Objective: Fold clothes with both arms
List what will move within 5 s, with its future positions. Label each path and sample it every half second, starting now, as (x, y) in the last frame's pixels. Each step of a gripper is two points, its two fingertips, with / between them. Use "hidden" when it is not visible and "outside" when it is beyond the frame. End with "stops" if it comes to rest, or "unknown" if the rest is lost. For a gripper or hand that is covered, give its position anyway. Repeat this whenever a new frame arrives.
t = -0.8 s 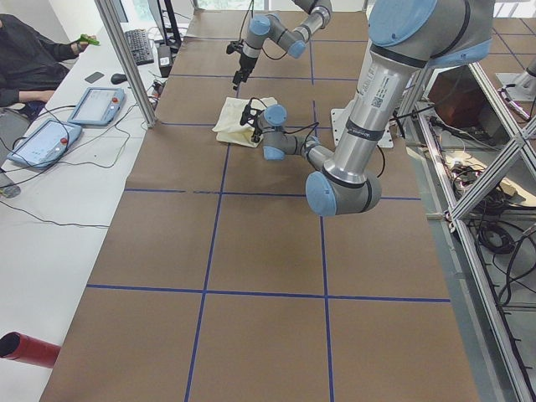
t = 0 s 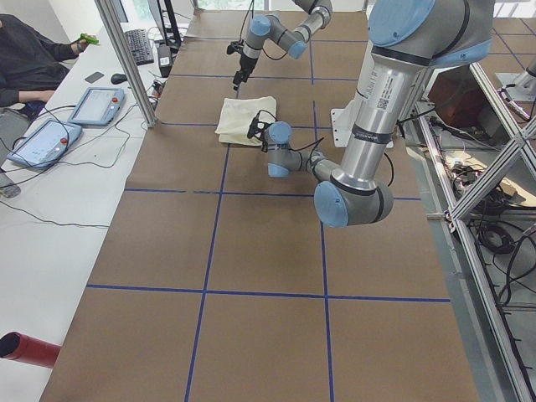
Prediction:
robot's left gripper: (265, 140)/(266, 138) (265, 142)/(265, 141) (257, 144)/(260, 136) (256, 131)/(258, 118) (261, 136)/(263, 123) (264, 144)/(265, 131) (264, 143)/(266, 131) (252, 140)/(255, 122) (233, 142)/(241, 125) (207, 194)/(224, 178) (230, 267)/(240, 241)
robot's right gripper: (235, 90)/(244, 83) (235, 90)/(244, 83) (235, 90)/(244, 83) (235, 90)/(244, 83) (236, 91)/(244, 83) (236, 91)/(244, 83) (236, 91)/(244, 83) (233, 82)/(240, 74) (234, 47)/(236, 37) (244, 10)/(243, 2) (269, 8)/(269, 1)

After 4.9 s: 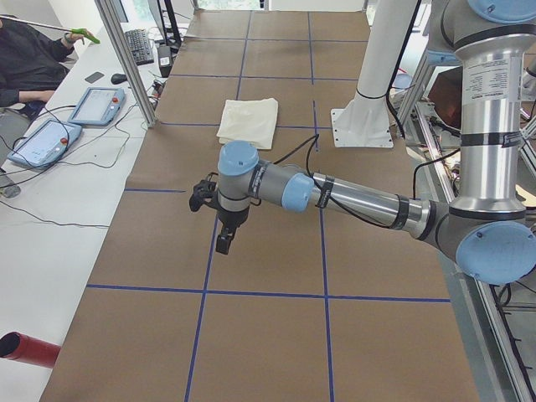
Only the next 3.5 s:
robot's left gripper: (225, 254)/(236, 229) (244, 288)/(251, 259) (248, 286)/(256, 257) stops
robot's right gripper: (263, 8)/(263, 1) (279, 8)/(279, 1) stops

